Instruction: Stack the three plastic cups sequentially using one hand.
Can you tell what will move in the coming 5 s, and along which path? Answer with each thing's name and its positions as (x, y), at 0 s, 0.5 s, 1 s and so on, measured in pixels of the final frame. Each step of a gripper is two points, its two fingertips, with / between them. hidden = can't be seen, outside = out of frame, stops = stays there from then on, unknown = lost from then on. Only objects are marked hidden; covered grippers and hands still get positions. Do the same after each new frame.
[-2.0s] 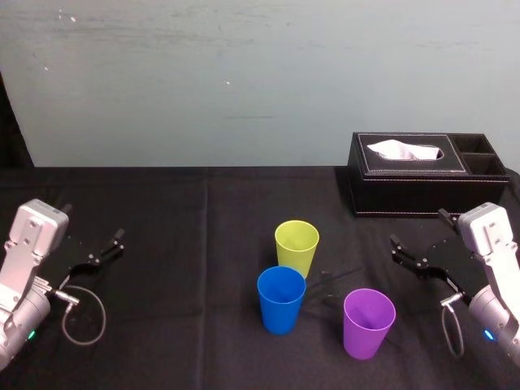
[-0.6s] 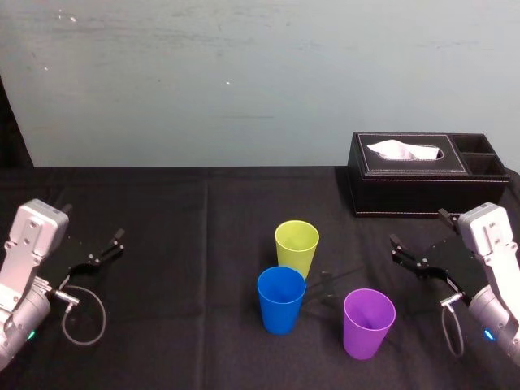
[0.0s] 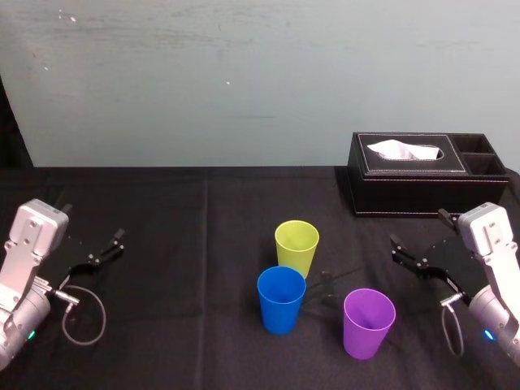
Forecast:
robot's right gripper: (394, 235)/(438, 212) (394, 235)/(438, 212) (394, 235)/(438, 212) (394, 235)/(438, 212) (385, 227)/(430, 204) (413, 248)/(459, 225) (429, 310)/(472, 286) (431, 333)/(472, 306) (415, 353)/(453, 320) (382, 363)/(418, 326) (369, 349)/(406, 318)

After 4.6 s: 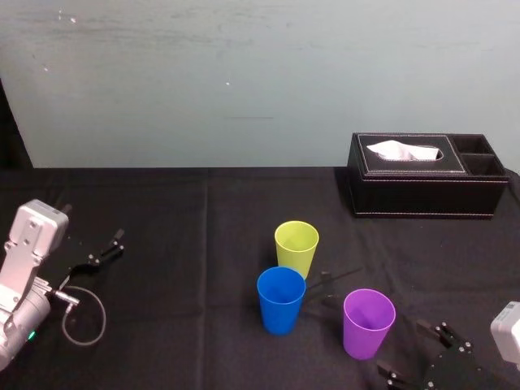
purple plastic cup: (368, 323) (367, 322) (366, 321) (366, 321) (366, 321) (366, 321) (366, 321) (367, 315) (371, 289) (357, 247) (332, 214)
robot's right gripper: (379, 361)/(415, 325) (366, 347)/(403, 316) (357, 337)/(395, 310) (351, 334)/(389, 307) (343, 330)/(381, 304) (337, 326)/(375, 300) (336, 325)/(374, 300) (341, 321)/(369, 303) (345, 299)/(373, 280) (337, 245)/(364, 227) (306, 210)/(333, 193)

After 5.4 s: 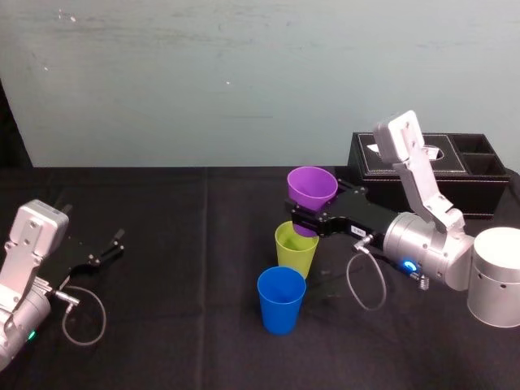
purple plastic cup: (310, 200) (301, 206) (299, 211) (298, 215) (298, 223) (296, 245) stops
robot's right gripper: (287, 201)/(314, 184) (279, 207)/(306, 191) (276, 213)/(303, 197) (276, 216)/(303, 200) (277, 224)/(303, 208) (273, 226)/(308, 204) (275, 217)/(311, 195) (306, 231)/(344, 208) (336, 301)/(371, 274) (317, 328)/(350, 295) (295, 335)/(327, 299)

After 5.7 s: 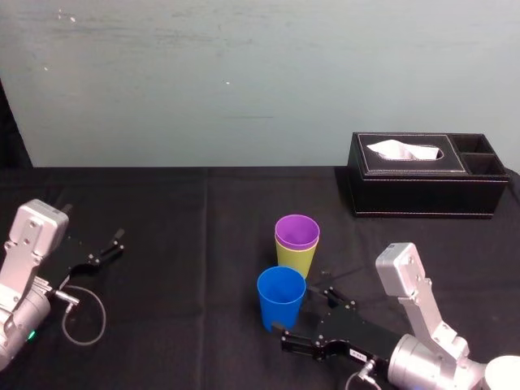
blue plastic cup: (281, 299) (281, 299) (280, 299) (279, 298) (278, 297) (279, 297) (282, 268) (287, 230) (294, 205) (299, 205) (300, 210)
robot's right gripper: (272, 323)/(305, 292) (265, 313)/(300, 284) (257, 306)/(291, 276) (251, 300)/(286, 272) (250, 302)/(285, 274) (254, 298)/(280, 277) (257, 270)/(284, 248) (257, 224)/(285, 204) (269, 197)/(297, 180) (275, 202)/(303, 186) (275, 209)/(303, 193)

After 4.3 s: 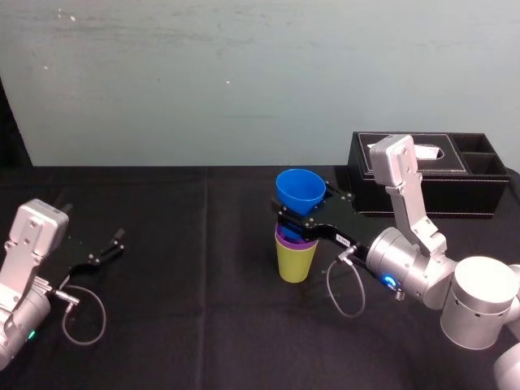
blue plastic cup: (299, 202) (300, 208) (299, 213) (298, 229) (297, 240) stops
robot's right gripper: (274, 200)/(302, 183) (276, 205)/(304, 189) (275, 212)/(302, 196) (271, 215)/(308, 193) (280, 202)/(319, 180) (342, 227)/(387, 212) (370, 259)/(418, 251) stops

